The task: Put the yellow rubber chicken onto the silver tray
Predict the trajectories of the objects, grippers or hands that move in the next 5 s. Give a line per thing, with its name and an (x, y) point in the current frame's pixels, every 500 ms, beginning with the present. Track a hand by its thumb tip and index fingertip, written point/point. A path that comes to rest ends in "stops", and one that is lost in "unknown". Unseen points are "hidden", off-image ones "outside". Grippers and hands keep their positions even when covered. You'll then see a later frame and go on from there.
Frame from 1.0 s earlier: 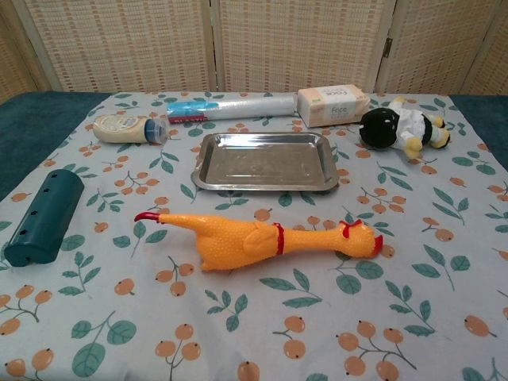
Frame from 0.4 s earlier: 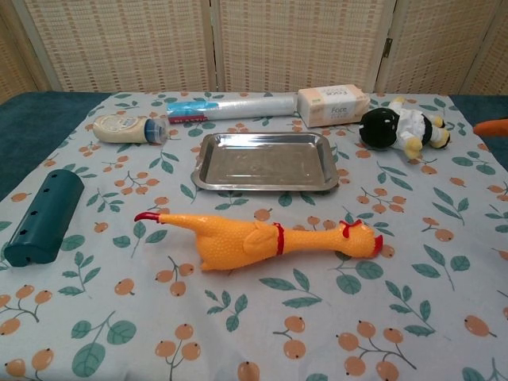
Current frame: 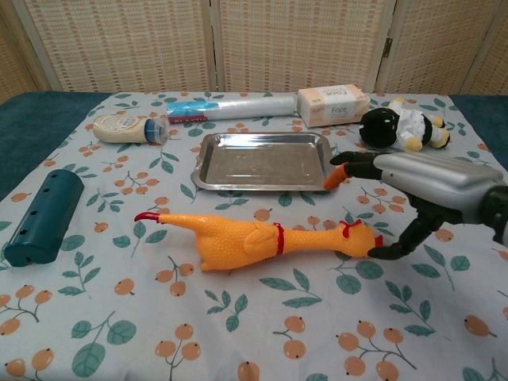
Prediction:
yellow rubber chicken: (261, 240) (261, 240) (255, 244) (238, 225) (220, 195) (171, 181) (142, 176) (132, 176) (134, 172) (137, 176) (141, 174)
left robot hand: outside outside outside outside (0, 190)/(13, 106) (47, 201)/(86, 118) (91, 207)/(128, 130) (111, 203)/(140, 139) (119, 191)/(133, 149) (123, 203)/(149, 135) (126, 206)/(154, 140)
right robot hand: (369, 253)/(326, 187) (312, 257)/(291, 221) (301, 255)/(299, 232) (286, 231)/(287, 208) (266, 206)/(269, 183) (221, 195)/(226, 171) (191, 187)/(196, 163) (179, 183)/(186, 159) (183, 178)/(190, 156) (189, 178)/(197, 156) (190, 173)/(198, 152)

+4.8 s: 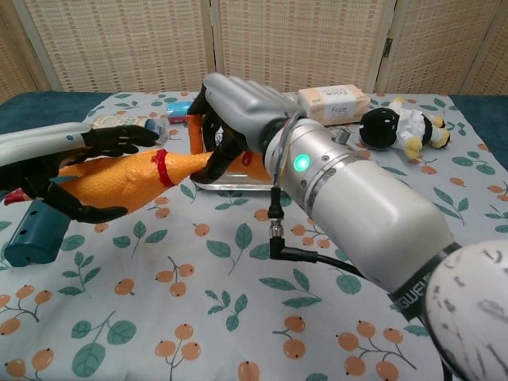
yellow rubber chicken: (140, 176) (143, 170) (141, 163) (151, 165) (177, 158) (235, 139) (267, 138) (264, 152) (270, 156) (283, 157) (292, 161)
left robot hand: (126, 210)/(158, 137) (126, 200)/(149, 145) (128, 183)/(141, 138) (131, 194)/(155, 131) (112, 184)/(141, 110) (53, 140)/(75, 70) (21, 160)/(50, 88) (20, 174)/(52, 107) (19, 178)/(51, 112) (19, 175)/(51, 110) (20, 171)/(51, 107)
right robot hand: (190, 177)/(198, 156) (190, 167)/(198, 147) (194, 166)/(201, 144) (200, 166)/(210, 145) (223, 160)/(234, 138) (272, 144)/(284, 122) (301, 145)/(310, 128) (290, 163)/(300, 147) (295, 164)/(305, 148) (302, 163)/(299, 121) (302, 158)/(290, 88)

